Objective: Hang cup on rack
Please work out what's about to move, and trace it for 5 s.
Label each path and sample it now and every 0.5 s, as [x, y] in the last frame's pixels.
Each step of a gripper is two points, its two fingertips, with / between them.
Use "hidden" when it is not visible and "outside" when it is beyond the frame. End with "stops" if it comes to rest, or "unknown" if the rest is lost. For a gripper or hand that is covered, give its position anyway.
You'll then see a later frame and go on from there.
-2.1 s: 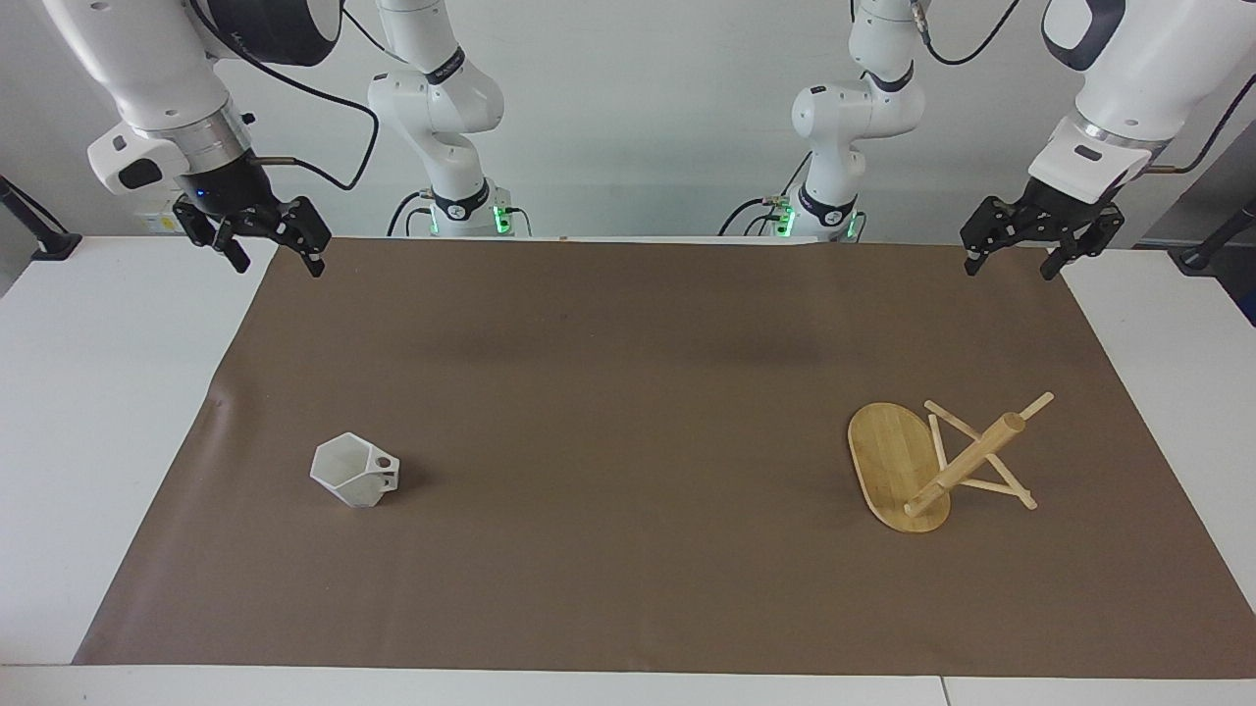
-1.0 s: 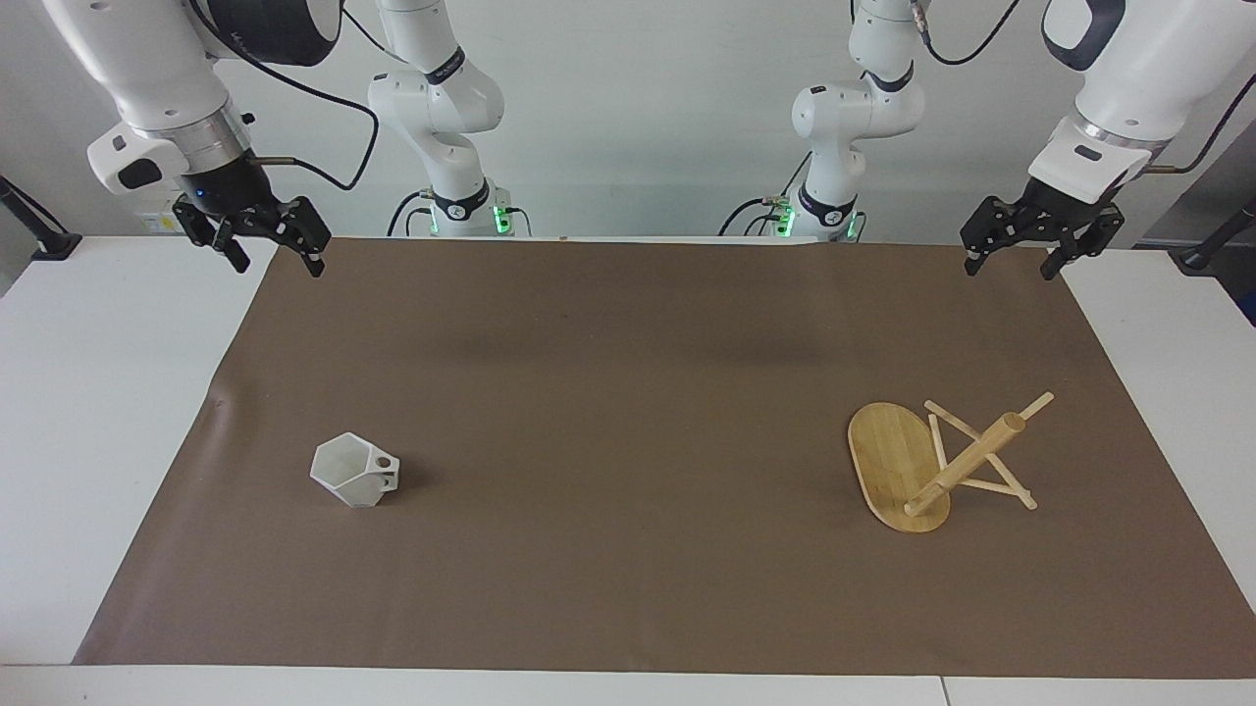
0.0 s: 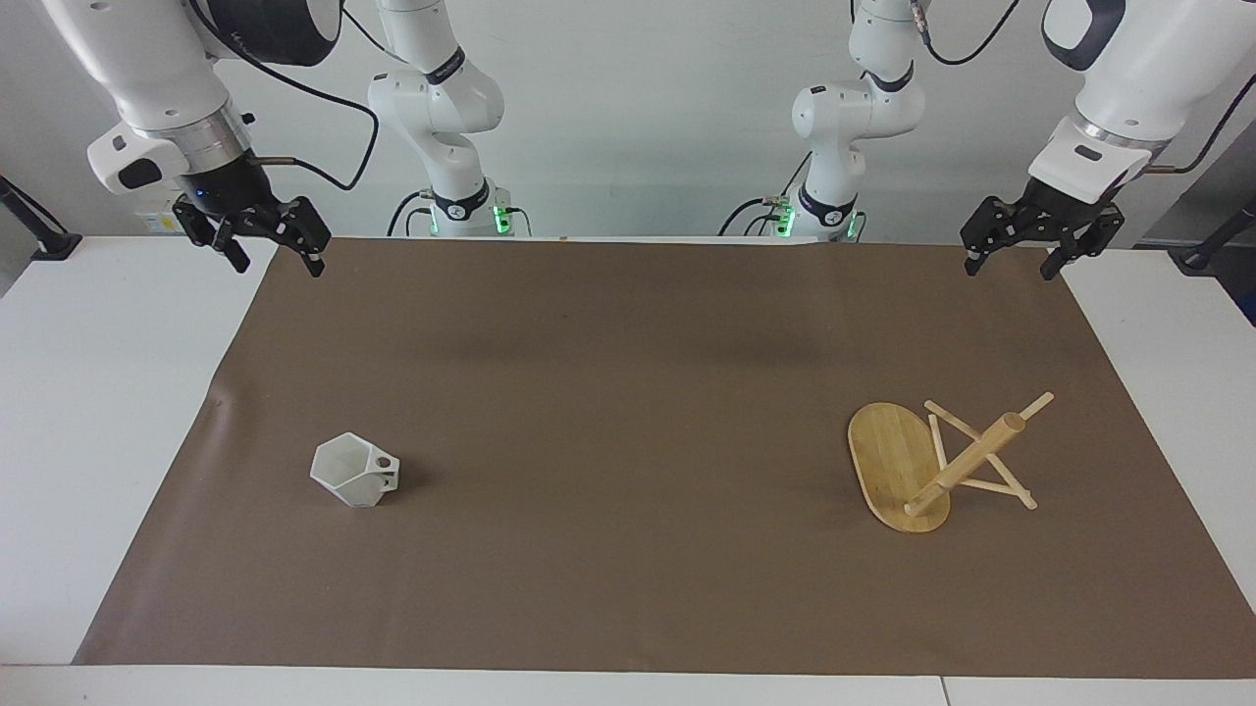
robot's right gripper: [246, 268]/[315, 271] [246, 268]/[315, 271] [239, 283]/[309, 286] [240, 333]/[310, 336] [258, 413]/[326, 415] [284, 452]/[348, 451] [292, 457]/[354, 455] [280, 455]/[342, 454] [281, 454]/[340, 455] [299, 459]/[328, 459] [309, 460]/[323, 460]

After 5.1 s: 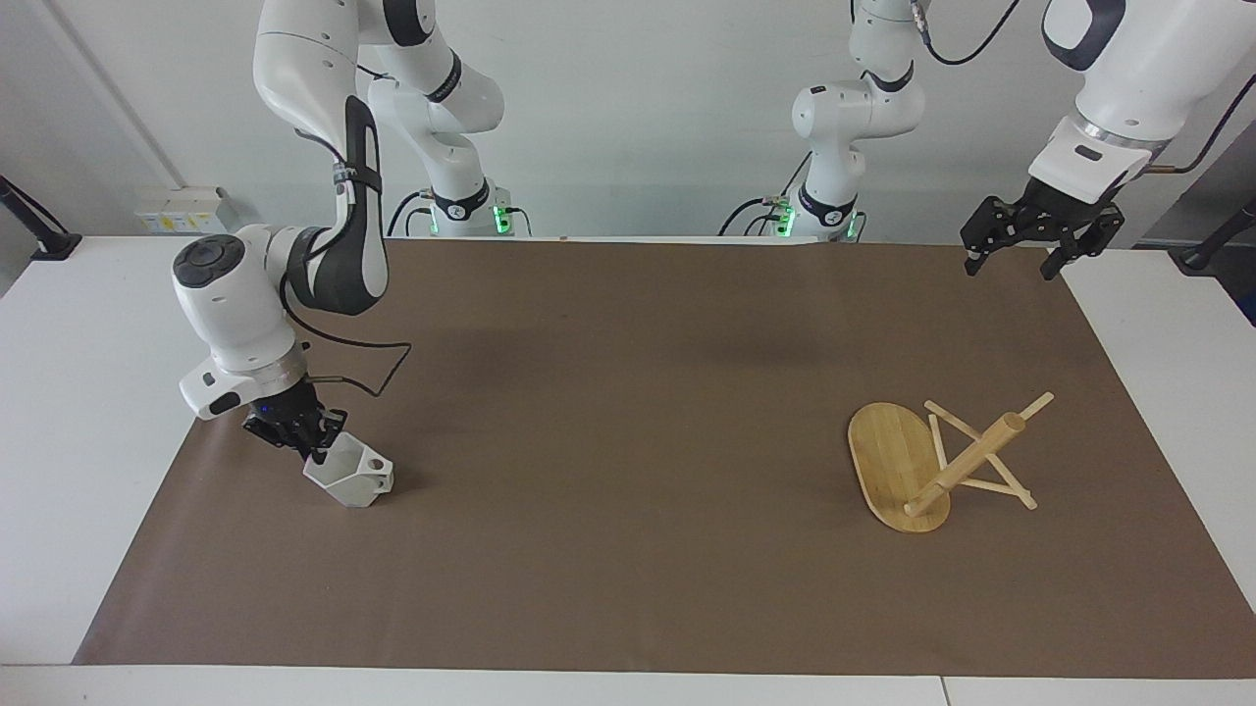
white hexagonal cup: [349, 471] [349, 469] [380, 449] [476, 417] [602, 388] [701, 357] [765, 321] [813, 283] [831, 271] [837, 265] [840, 261]
robot's left gripper: [974, 269]/[1045, 273] [974, 269]/[1045, 273] [974, 269]/[1045, 273] [974, 269]/[1045, 273] [974, 269]/[1045, 273] [974, 268]/[1044, 272] [943, 260]/[1001, 251] [907, 251]/[930, 218] [945, 270]/[927, 225] [963, 288]/[927, 242] [956, 304]/[915, 256]
robot's right gripper: [310, 460]/[322, 460] [315, 460]/[317, 460] [336, 440]/[338, 440] [451, 414]/[453, 413] [571, 387]/[573, 386] [655, 360]/[657, 359] [731, 321]/[733, 319] [770, 290]/[772, 288] [788, 279]/[789, 278] [794, 273]/[795, 271] [796, 271]/[798, 269]

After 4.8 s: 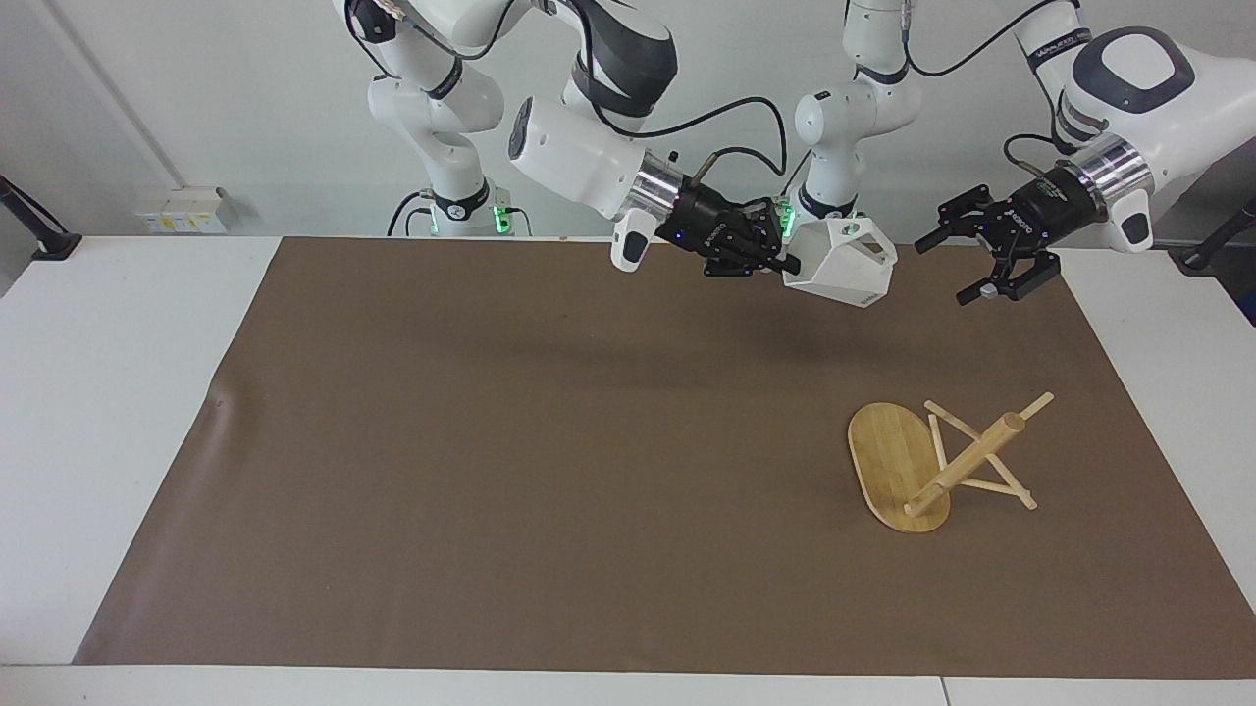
white hexagonal cup: [840, 261] [840, 261] [840, 261] [840, 260] [842, 260] [847, 264] [851, 271] [853, 290] [868, 351] [871, 392] [886, 406]
robot's left gripper: [961, 297]/[922, 250] [912, 313]/[875, 265] [881, 311]/[849, 262] [859, 305]/[836, 267] [859, 305]/[836, 267] [867, 307]/[843, 269] [873, 314]/[849, 277] [878, 326]/[853, 288] [896, 370]/[860, 336] [902, 403]/[860, 374] [915, 417]/[871, 390]
robot's right gripper: [796, 271]/[798, 269] [796, 271]/[798, 269] [796, 271]/[798, 269] [795, 271]/[797, 270] [795, 272]/[798, 269] [783, 281]/[806, 262] [763, 287]/[809, 249] [747, 303]/[793, 267] [636, 382]/[684, 359] [510, 415]/[567, 402] [400, 418]/[458, 415]

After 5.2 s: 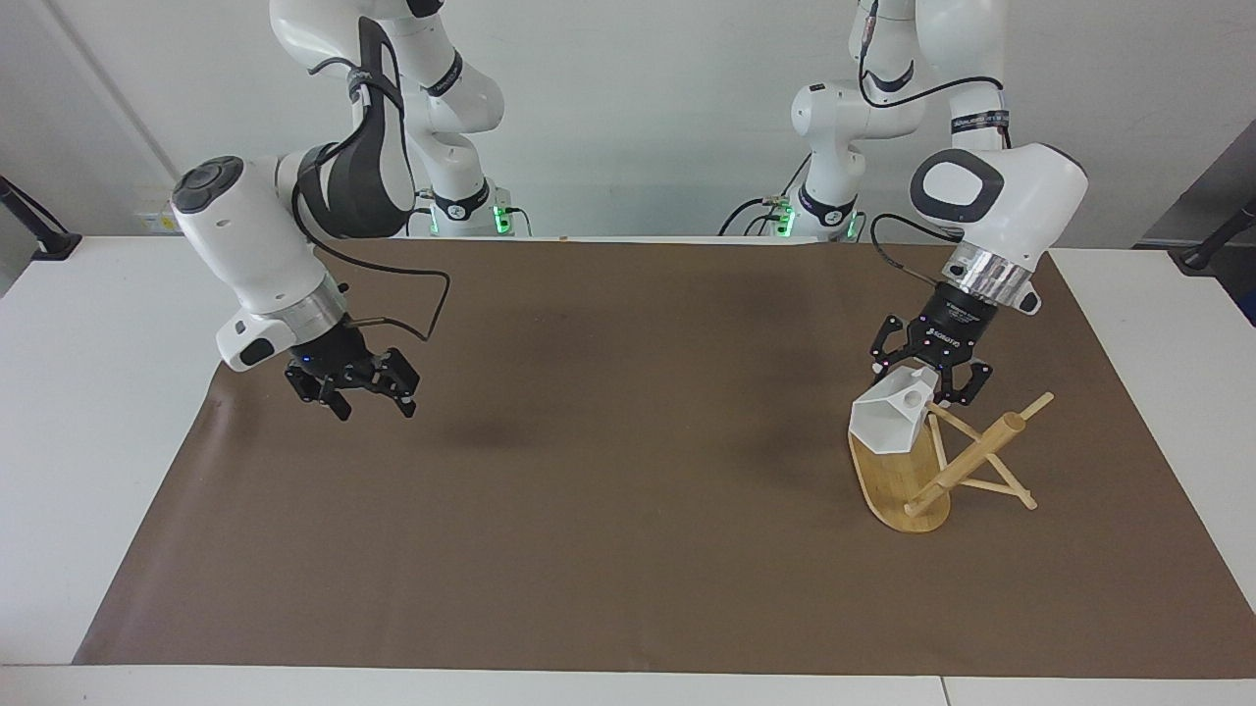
white hexagonal cup: [893, 412] [905, 422] [924, 428] [927, 435] [936, 453] stops
robot's left gripper: [920, 417]/[875, 392] [931, 425]/[885, 403] [943, 429]/[896, 410] [948, 432]/[897, 412] [963, 430]/[899, 407] [985, 413]/[921, 379] [1016, 365]/[970, 321] [1031, 325]/[1037, 289] [1014, 302]/[1064, 287] [992, 257]/[1055, 251] [982, 253]/[1047, 249]
robot's right gripper: [354, 416]/[414, 413] [309, 391]/[367, 391] [294, 343]/[354, 348] [286, 296]/[350, 302] [285, 274]/[350, 281] [290, 274]/[354, 280] [309, 268]/[375, 273] [305, 271]/[370, 276] [282, 273]/[349, 281] stops

